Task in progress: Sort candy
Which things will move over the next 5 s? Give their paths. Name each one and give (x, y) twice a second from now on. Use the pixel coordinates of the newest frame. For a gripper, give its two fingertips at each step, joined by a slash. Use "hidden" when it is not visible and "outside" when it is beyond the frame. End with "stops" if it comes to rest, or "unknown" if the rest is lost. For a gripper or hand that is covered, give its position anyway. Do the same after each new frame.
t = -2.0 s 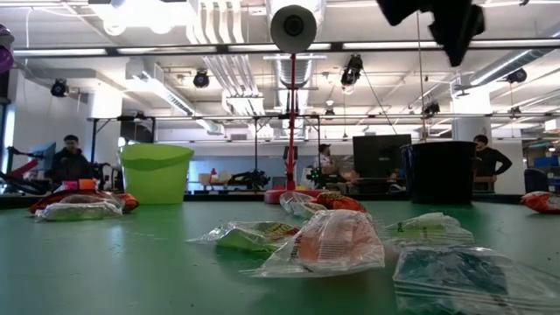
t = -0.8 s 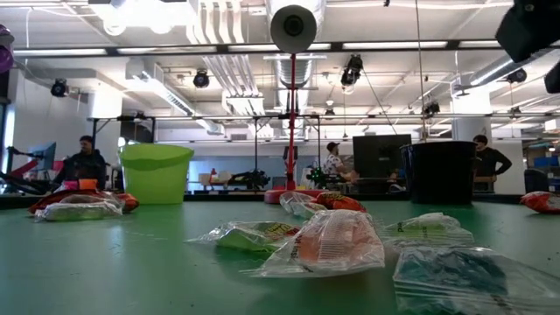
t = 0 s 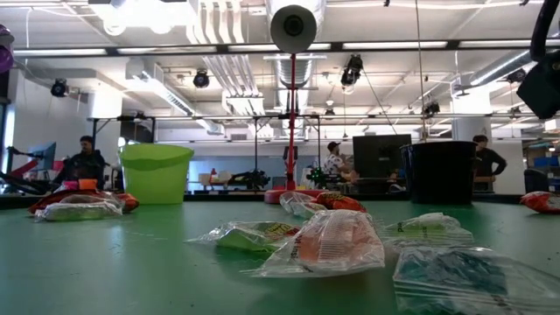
red candy packet: hidden hidden hidden hidden (487, 137) (479, 185) (476, 204) (475, 204) (465, 196) (448, 156) (436, 111)
robot's left gripper: outside outside outside (83, 6)/outside (128, 2)/outside (134, 14)/(138, 15) (130, 14)/(134, 15) (129, 17)/(132, 18) (126, 16)/(129, 17) (125, 18)/(128, 18) (131, 10)/(137, 12)
robot's right gripper: outside outside outside outside (465, 117)/(465, 117) (442, 116)/(442, 116) (457, 141)/(469, 148) (472, 196)/(489, 196) (480, 222)/(488, 221) (451, 168)/(452, 168) (409, 92)/(410, 93)

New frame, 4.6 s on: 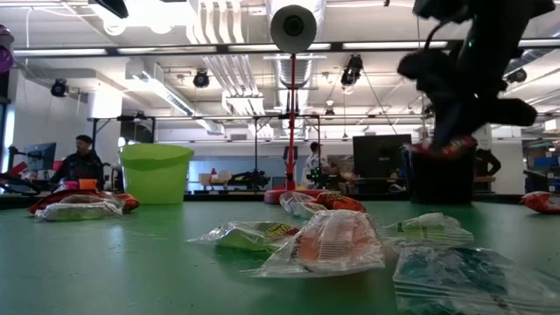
red candy packet: (444, 148) (434, 102) (429, 81) (435, 109) (437, 123) hidden hidden hidden hidden hidden hidden
robot's left gripper: (126, 18)/(129, 18) (132, 6)/(138, 8) outside (115, 6)/(123, 10) (118, 11)/(126, 14) (128, 24)/(135, 28) (138, 37)/(145, 39) (137, 86)/(138, 84) (121, 134)/(119, 128) (110, 170)/(105, 165) (121, 187)/(115, 183)
robot's right gripper: (436, 149)/(437, 149) (414, 86)/(415, 87) (434, 86)/(434, 86) (441, 114)/(442, 114) (434, 128)/(439, 128) (427, 123)/(440, 124) (422, 117)/(436, 118) (418, 112)/(432, 114) (405, 100)/(417, 105) (400, 96)/(412, 103) (400, 95)/(411, 102)

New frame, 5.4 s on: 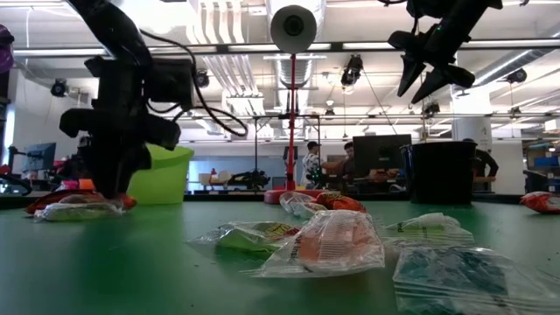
small orange candy packet: (118, 202) (118, 148) (104, 90) (9, 11) hidden hidden hidden hidden hidden hidden hidden
robot's left gripper: (114, 208)/(108, 206) (122, 192)/(121, 191) (92, 93)/(91, 92) outside outside outside (78, 31)/(71, 11) (88, 37)/(84, 20) (96, 40)/(94, 25) stops
robot's right gripper: (400, 95)/(411, 102) (400, 95)/(411, 102) (397, 93)/(409, 100) (397, 93)/(409, 100) (399, 92)/(410, 101) (391, 71)/(400, 84) (383, 16)/(384, 39) (399, 39)/(388, 65) (397, 74)/(371, 97) (407, 120)/(363, 133) (418, 146)/(370, 156)

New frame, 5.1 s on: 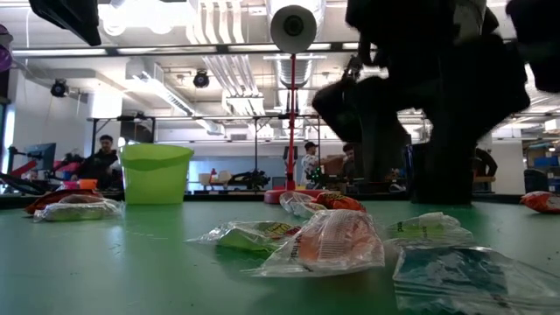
green candy in clear wrapper: (426, 232) (423, 233) (420, 232) (334, 155) (239, 67) (224, 25) (222, 25) (223, 25) (222, 31) (204, 58) (169, 81)
blue candy in clear wrapper: (468, 283) (457, 284) (450, 284) stops
robot's left gripper: (95, 42)/(93, 27) (93, 45)/(90, 31) (90, 47)/(88, 33) (91, 50)/(90, 37) (161, 47)/(164, 34) (209, 29)/(212, 15) (220, 32)/(224, 19) (223, 27)/(224, 25) (220, 30)/(220, 30) (193, 59)/(193, 59) (160, 78)/(160, 78)
robot's right gripper: (425, 170)/(376, 178) (463, 244)/(403, 242) (425, 234)/(422, 234) (326, 162)/(325, 163) (240, 59)/(241, 60) (235, 29)/(235, 30) (234, 23)/(234, 25) (234, 23)/(234, 24) (232, 16)/(236, 31) (238, 25)/(243, 44) (240, 29)/(246, 48)

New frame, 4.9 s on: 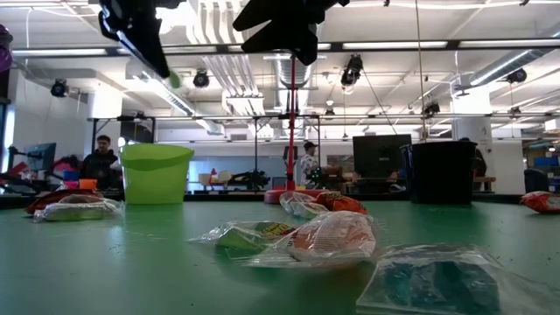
green candy in clear wrapper: (173, 80) (152, 89) (145, 105) (152, 115) hidden hidden hidden hidden hidden hidden hidden
flat orange candy packet: (66, 202) (66, 202) (66, 202) (66, 202) (66, 202) (66, 202) (66, 202) (69, 198) (72, 194) (81, 170) (114, 68)
robot's left gripper: (166, 77)/(166, 77) (145, 82)/(145, 82) (140, 102)/(140, 103) (144, 109)/(148, 112) (146, 117)/(149, 114) (109, 126)/(104, 120) (85, 162)/(75, 155) (82, 194)/(71, 190) (77, 207)/(75, 207) (86, 176)/(86, 176) (120, 72)/(120, 72)
robot's right gripper: (240, 29)/(245, 47) (242, 36)/(248, 54) (243, 49)/(250, 64) (244, 51)/(251, 66) (245, 55)/(253, 70) (245, 57)/(253, 71) (246, 57)/(253, 72) (247, 59)/(255, 73) (248, 61)/(256, 75) (252, 65)/(260, 79) (254, 67)/(262, 81)

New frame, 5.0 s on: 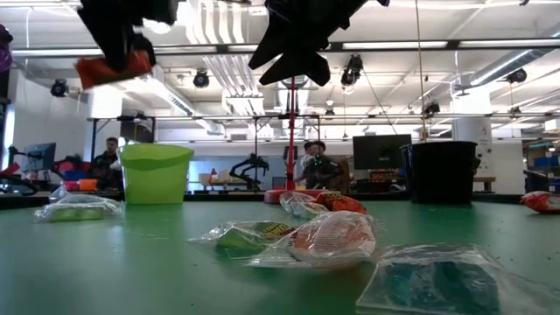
robot's left gripper: (120, 72)/(120, 72) outside outside outside (27, 28)/(7, 8) (85, 60)/(78, 54) (96, 63)/(90, 58) (97, 63)/(92, 58) (97, 63)/(92, 58) (98, 64)/(96, 59) (98, 64)/(97, 59)
robot's right gripper: (254, 67)/(262, 81) (254, 67)/(262, 81) (254, 67)/(262, 81) (257, 69)/(265, 83) (310, 96)/(318, 107) (334, 124)/(343, 132) (336, 152)/(348, 162) (314, 120)/(324, 137) (270, 43)/(273, 74) (299, 86)/(275, 104) (346, 114)/(290, 126)

